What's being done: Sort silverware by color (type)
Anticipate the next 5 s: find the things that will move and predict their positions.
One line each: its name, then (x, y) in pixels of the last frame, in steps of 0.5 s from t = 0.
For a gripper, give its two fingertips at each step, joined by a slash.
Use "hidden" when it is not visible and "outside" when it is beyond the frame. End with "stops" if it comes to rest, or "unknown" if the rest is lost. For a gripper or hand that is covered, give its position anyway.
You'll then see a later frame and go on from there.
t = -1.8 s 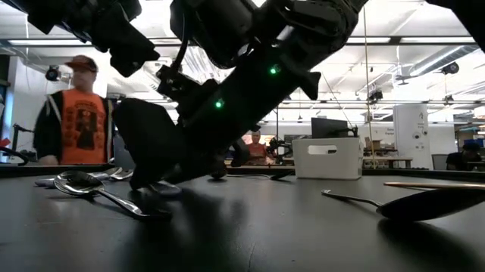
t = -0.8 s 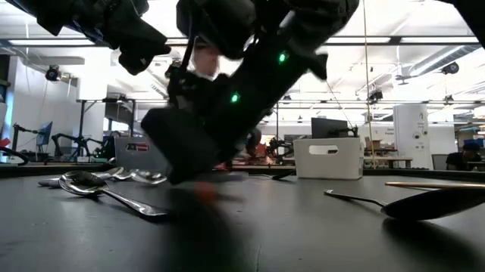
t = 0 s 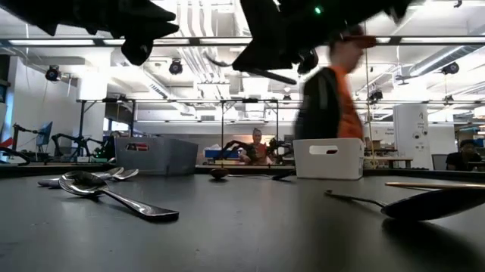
silver fork with gray handle: (249, 70) (225, 21) (213, 25) (201, 29) (195, 34) (195, 38) (190, 44) (183, 36) (174, 17) hidden hidden
left gripper: (180, 29)/(176, 17) (177, 20)/(171, 8) (182, 20)/(176, 7) (186, 19)/(181, 5) (191, 22)/(185, 7) (192, 28)/(187, 13) (192, 31)/(187, 19) (187, 24)/(182, 20) (179, 4)/(173, 2) outside outside
right gripper: (234, 68)/(241, 65) (209, 11)/(214, 7) (198, 15)/(203, 11) (187, 20)/(191, 16) (180, 25)/(184, 21) (180, 30)/(185, 26) (177, 37)/(194, 32) (180, 42)/(202, 32) (199, 32)/(206, 16) (201, 6)/(208, 1) (201, 15)/(203, 8)

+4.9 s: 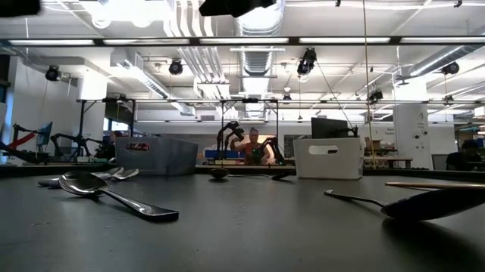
right gripper: (200, 13)/(203, 6) (203, 22)/(204, 17) (205, 22)/(206, 17) (250, 4)/(255, 3) outside outside outside outside outside outside outside

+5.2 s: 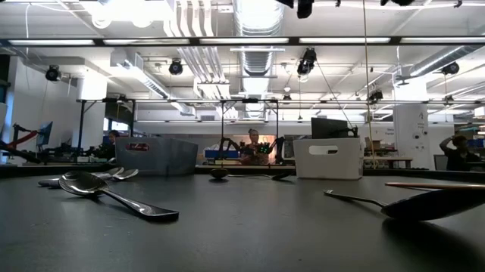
copper spoon: (443, 187) (443, 187) (443, 187) (443, 187) (443, 187) (443, 187) (443, 187) (443, 187) (440, 187) (417, 181) (366, 152)
right gripper: outside outside (288, 73)/(284, 67) (323, 113)/(325, 110) (376, 140)/(384, 140) (414, 140)/(427, 139) (410, 146)/(427, 145) (413, 174)/(429, 171) (413, 192)/(423, 186) (399, 184)/(405, 180) (345, 149)/(347, 144)

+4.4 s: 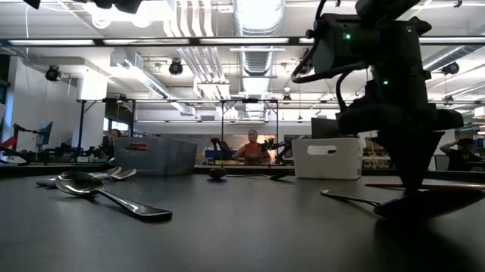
copper spoon: (427, 187) (376, 158) (325, 128) (284, 104) (281, 99) (261, 75) (241, 51) (211, 18) (203, 1) (206, 8) (200, 10)
left gripper: outside outside outside (236, 70)/(231, 57) (245, 77)/(241, 66) (228, 52)/(226, 43) (212, 26)/(211, 19) (180, 0)/(180, 0) outside (174, 0)/(173, 0) (170, 1)/(169, 0)
right gripper: (410, 191)/(416, 187) (356, 156)/(358, 151) (302, 120)/(301, 115) (259, 92)/(255, 86) (259, 89)/(254, 83) (258, 71)/(249, 63) (256, 52)/(244, 43) (254, 33)/(240, 23) (244, 35)/(218, 22) (234, 32)/(209, 17) (212, 34)/(192, 19)

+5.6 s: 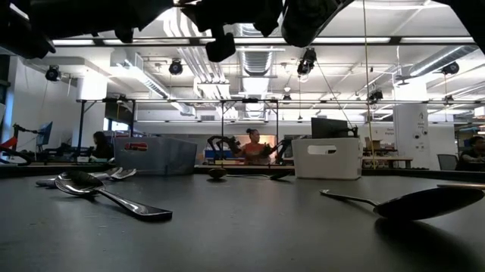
copper spoon: (199, 9) (197, 14) (201, 21) (207, 45) (206, 59) (208, 64) (205, 62) (196, 50) (192, 48) (176, 36) (174, 35)
left gripper: (174, 5)/(172, 1) (173, 3)/(170, 0) outside (184, 10)/(180, 6) (206, 35)/(203, 20) (212, 38)/(208, 25) (208, 33)/(204, 26) (197, 18)/(192, 14) (194, 17)/(189, 13) (180, 2)/(176, 0) outside
right gripper: (194, 21)/(180, 9) (190, 21)/(181, 12) (194, 30)/(190, 26) (202, 58)/(195, 54) (200, 72)/(193, 69) (203, 76)/(196, 73) (201, 74)/(193, 71) (193, 60)/(186, 56) (194, 59)/(179, 52) (190, 41)/(174, 32) (184, 35)/(171, 28)

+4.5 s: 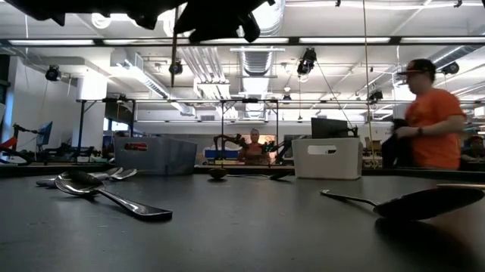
copper spoon: (176, 36) (174, 35) (173, 33) (172, 34) (172, 41) (163, 57) (156, 82) (159, 106) (158, 123) (158, 126) (157, 140)
right gripper: (190, 41)/(174, 32) (184, 35)/(171, 28) (177, 29)/(167, 24) (174, 30)/(166, 25) (174, 40)/(166, 36) (165, 56)/(158, 53) (158, 81)/(152, 78) (162, 107)/(156, 104) (160, 125)/(154, 122) (161, 127)/(155, 124) (165, 135)/(155, 132)

